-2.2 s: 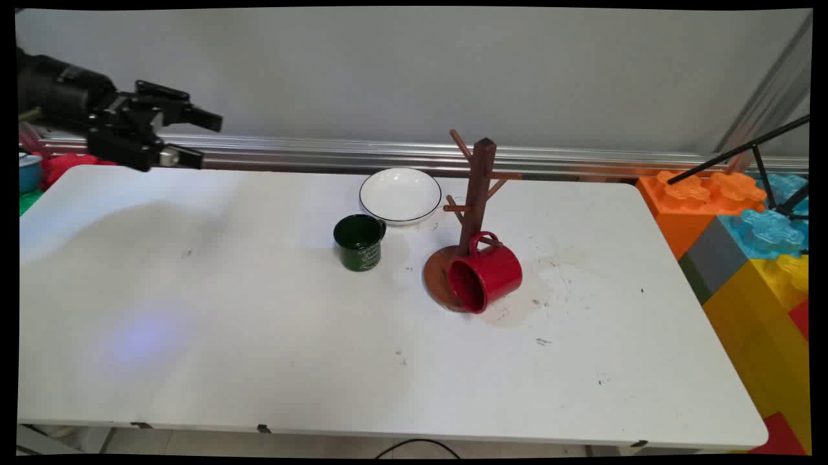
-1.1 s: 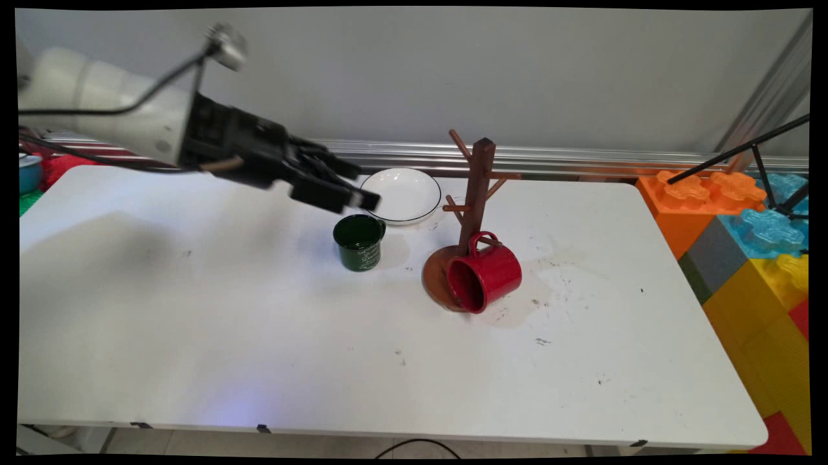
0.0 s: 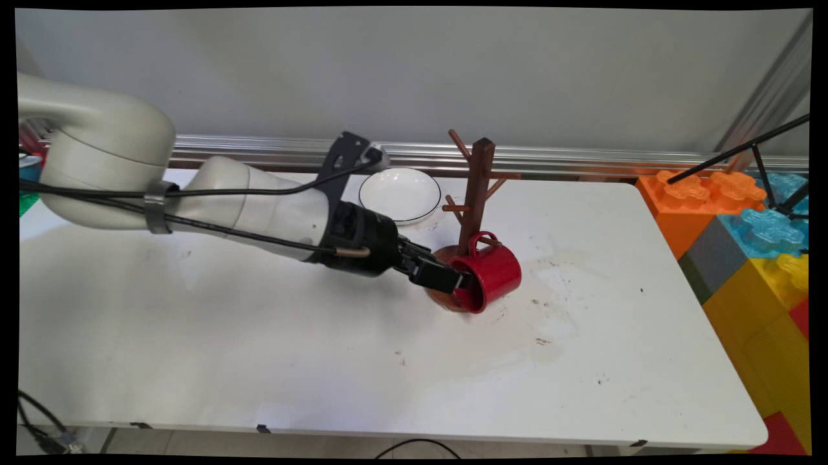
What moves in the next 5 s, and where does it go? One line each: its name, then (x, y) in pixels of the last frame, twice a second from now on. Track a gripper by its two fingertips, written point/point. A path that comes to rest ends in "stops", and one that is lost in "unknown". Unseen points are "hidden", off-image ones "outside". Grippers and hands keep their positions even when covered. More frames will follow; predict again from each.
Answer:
robot gripper: (470, 282)/(432, 253) (498, 291)/(463, 265) (510, 302)/(477, 274) (511, 308)/(480, 279) (510, 310)/(482, 281) (510, 313)/(483, 283) (516, 312)/(489, 283) (516, 305)/(494, 282) (509, 295)/(497, 283) (508, 291)/(500, 283) (516, 294)/(508, 286)

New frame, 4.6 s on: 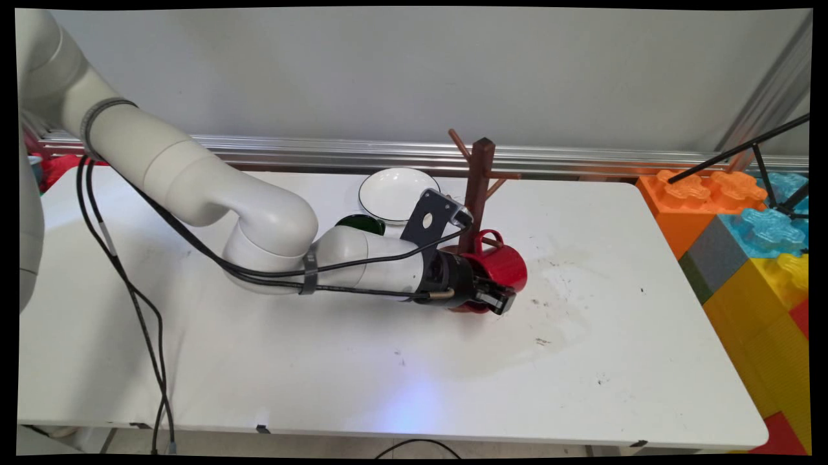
red mug: (490, 274) (499, 278) (512, 282) (513, 281) (496, 264) (481, 249) (458, 259) (429, 254) (399, 246) (377, 255) (357, 266)
robot gripper: (508, 291)/(501, 283) (518, 295)/(510, 287) (529, 300)/(521, 292) (529, 303)/(522, 293) (512, 287)/(507, 278) (494, 277)/(490, 267) (468, 291)/(465, 281) (432, 287)/(431, 276) (394, 279)/(396, 268) (368, 284)/(371, 274) (344, 291)/(348, 282)

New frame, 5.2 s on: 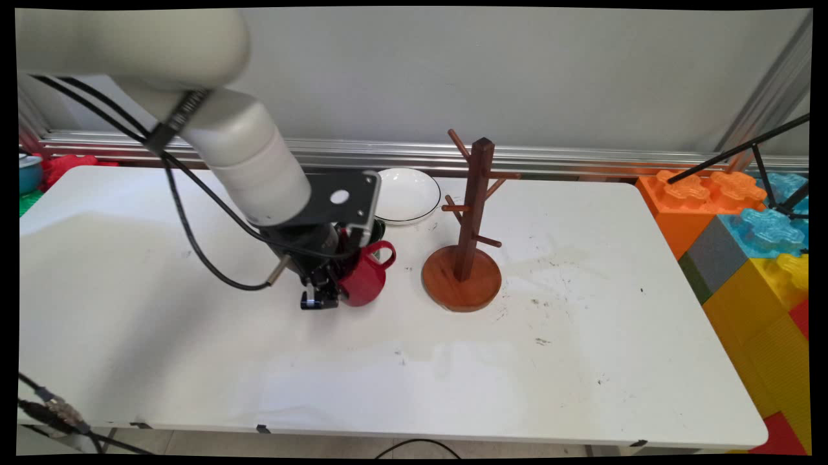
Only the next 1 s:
red mug: (361, 271) (367, 285) (373, 292)
robot gripper: (348, 296)/(352, 287) (355, 308)/(359, 299) (362, 315)/(365, 306)

